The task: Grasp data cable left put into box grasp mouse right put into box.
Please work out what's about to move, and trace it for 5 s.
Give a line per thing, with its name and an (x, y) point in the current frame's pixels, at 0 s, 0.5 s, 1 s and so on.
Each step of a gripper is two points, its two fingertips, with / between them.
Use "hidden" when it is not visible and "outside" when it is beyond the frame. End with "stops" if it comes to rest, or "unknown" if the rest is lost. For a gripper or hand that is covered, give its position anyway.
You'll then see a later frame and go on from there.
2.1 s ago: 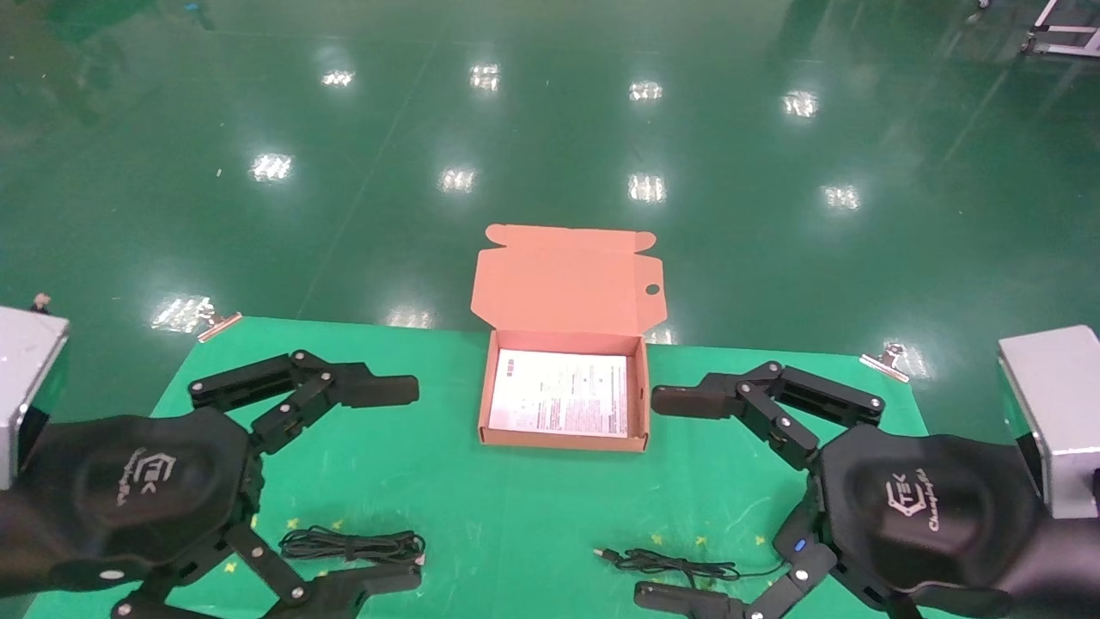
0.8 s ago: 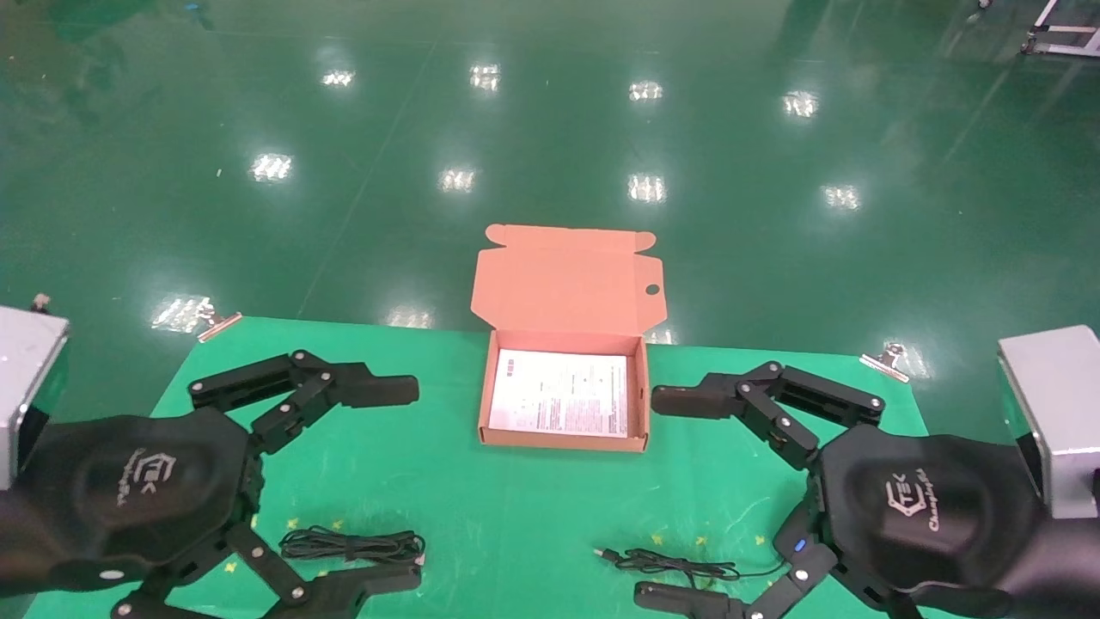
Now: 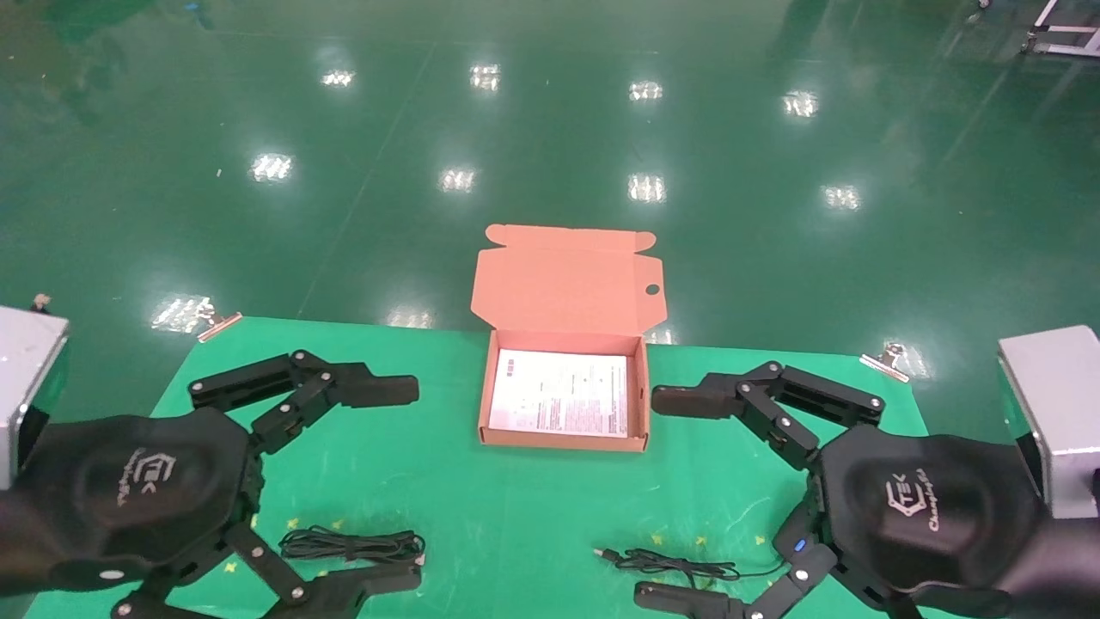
black coiled data cable: (352, 545) (352, 545) (352, 545) (352, 545) (352, 545) (352, 545) (352, 545) (352, 545) (352, 545) (355, 541) (343, 517)
robot's left gripper: (402, 559)/(403, 408) (419, 575)/(418, 454) outside/(394, 523) outside/(353, 545) (330, 608)/(337, 534) (339, 596)/(337, 527) (340, 587)/(335, 522) (339, 585)/(332, 522) (340, 580)/(335, 528) (342, 569)/(339, 541) (333, 544)/(331, 533)
robot's right gripper: (669, 567)/(674, 422) outside/(669, 491) outside/(718, 588) outside/(765, 608) outside/(742, 557) (740, 602)/(713, 531) (721, 593)/(698, 525) (719, 597)/(698, 529) (717, 592)/(699, 536) (711, 579)/(702, 550) (720, 536)/(717, 527)

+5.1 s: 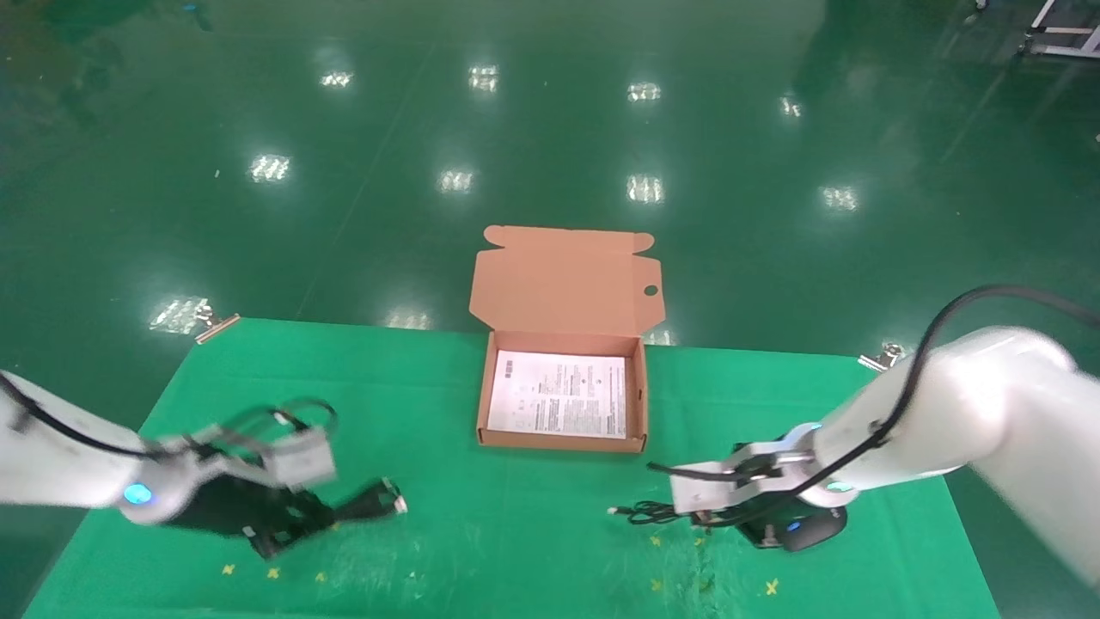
black coiled data cable: (340, 511) (320, 328) (352, 201) (371, 154) (390, 107) (396, 117) (386, 172) (351, 214) (336, 228) stops
black wired mouse: (806, 524) (749, 377) (687, 220) (660, 175) (633, 129) (593, 163) (555, 266) (541, 330) (529, 377) (531, 398) (545, 405)
robot's left gripper: (328, 527)/(327, 518) (303, 361)/(302, 352) (328, 229)/(326, 220) (353, 139)/(350, 128) (375, 116)/(371, 105) (375, 131)/(372, 121) (364, 191)/(363, 181) (314, 237)/(313, 228) (301, 244)/(300, 235) stops
robot's right gripper: (730, 513)/(728, 506) (763, 327)/(763, 322) (677, 138)/(678, 133) (611, 32)/(613, 26) outside (579, 42)/(581, 35) (533, 171)/(535, 166) (512, 257)/(514, 252) (503, 318)/(505, 313) (553, 346)/(555, 342) (578, 368)/(580, 364)

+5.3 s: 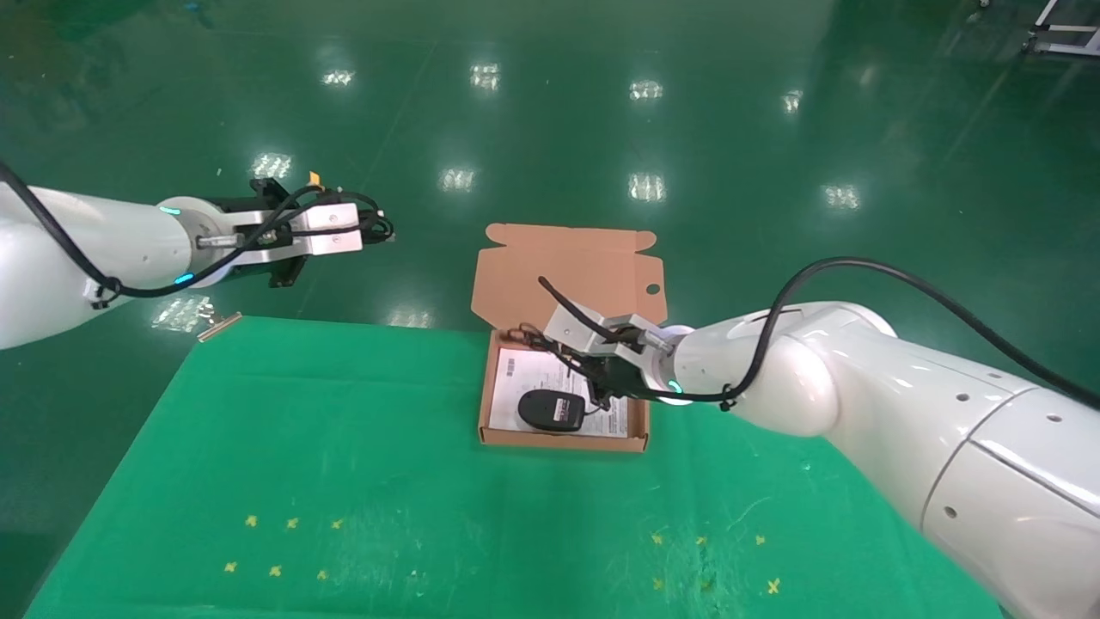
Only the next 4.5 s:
black coiled data cable: (337, 227) (401, 242) (464, 258) (526, 307) (569, 348) (570, 363) (548, 389) stops
robot's left gripper: (301, 244)/(299, 235) (339, 250)/(338, 242) (440, 271)/(439, 263) (515, 306)/(514, 298) (545, 350)/(546, 342) (550, 362)/(551, 353) (546, 353)/(547, 332) (525, 262)/(515, 214) (499, 302)/(475, 245) (497, 373)/(465, 317)
robot's right gripper: (579, 371)/(582, 366) (590, 340)/(599, 323) (648, 285)/(671, 246) (709, 248)/(745, 190) (738, 221)/(781, 157) (744, 216)/(789, 151) (743, 209)/(788, 144) (757, 138)/(805, 62) (744, 232)/(789, 169) (690, 372)/(729, 319)

